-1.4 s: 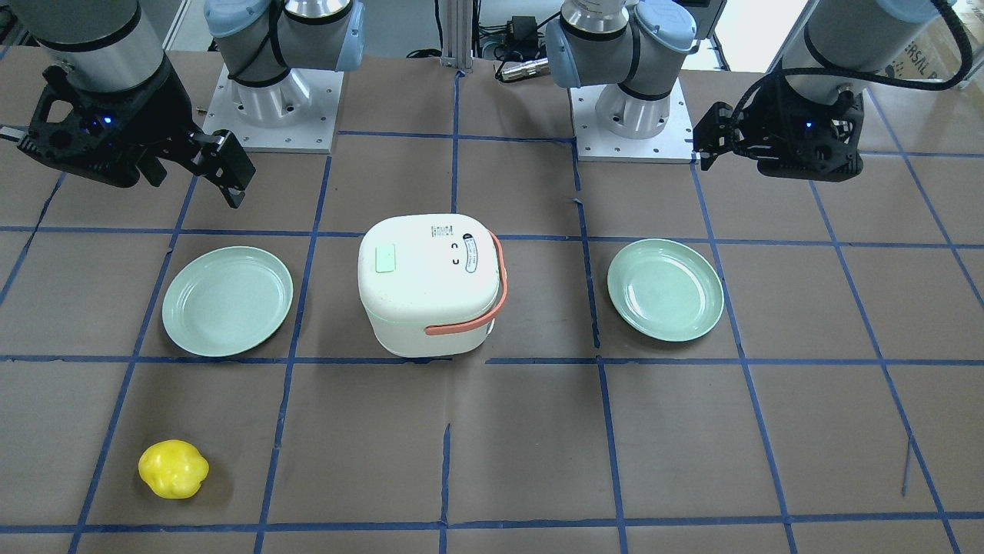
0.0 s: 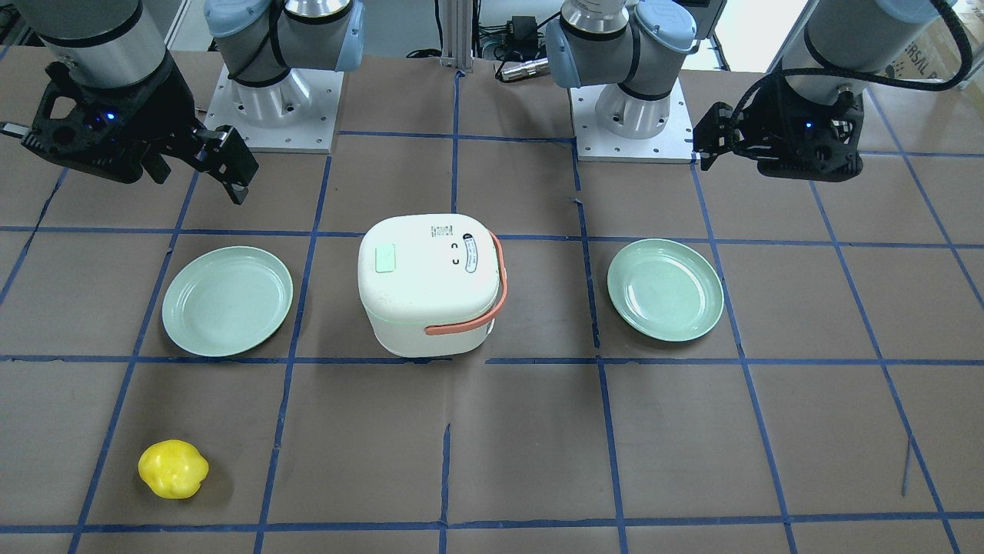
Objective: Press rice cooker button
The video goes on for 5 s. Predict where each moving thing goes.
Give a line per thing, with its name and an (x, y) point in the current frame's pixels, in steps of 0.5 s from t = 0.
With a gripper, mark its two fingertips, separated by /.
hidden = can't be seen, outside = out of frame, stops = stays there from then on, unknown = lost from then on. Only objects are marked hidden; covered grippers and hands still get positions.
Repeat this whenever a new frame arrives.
robot's right gripper: (239, 199)/(167, 179) (239, 199)/(167, 179) (239, 199)/(168, 179) (306, 194)/(236, 179) (379, 221)/(342, 217) (378, 245)/(378, 245) (379, 256)/(379, 256) stops

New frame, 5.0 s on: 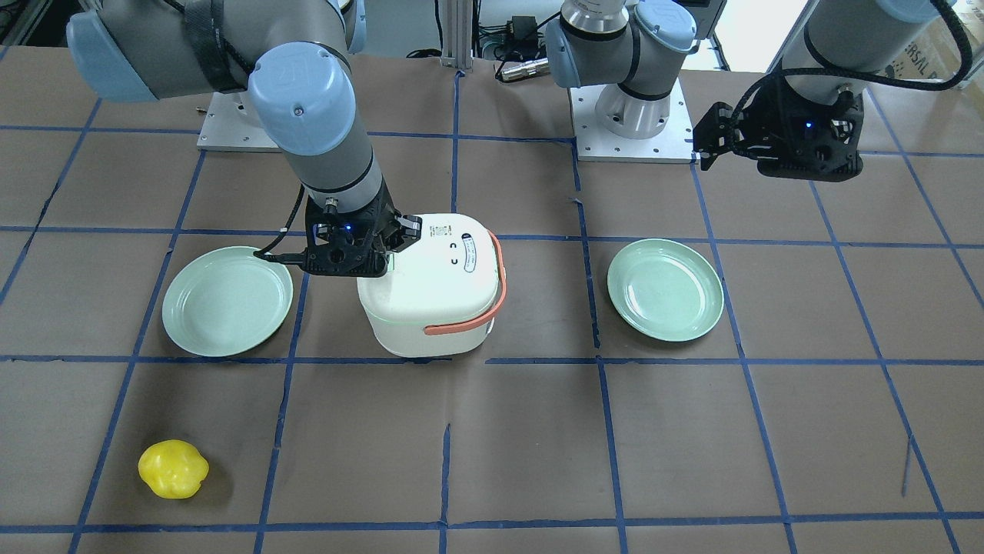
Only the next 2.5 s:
robot's right gripper: (382, 258)/(382, 258) (380, 258)/(380, 258) (361, 242)/(356, 241) (310, 237)/(262, 232) (262, 218)/(183, 209) (261, 216)/(183, 207)

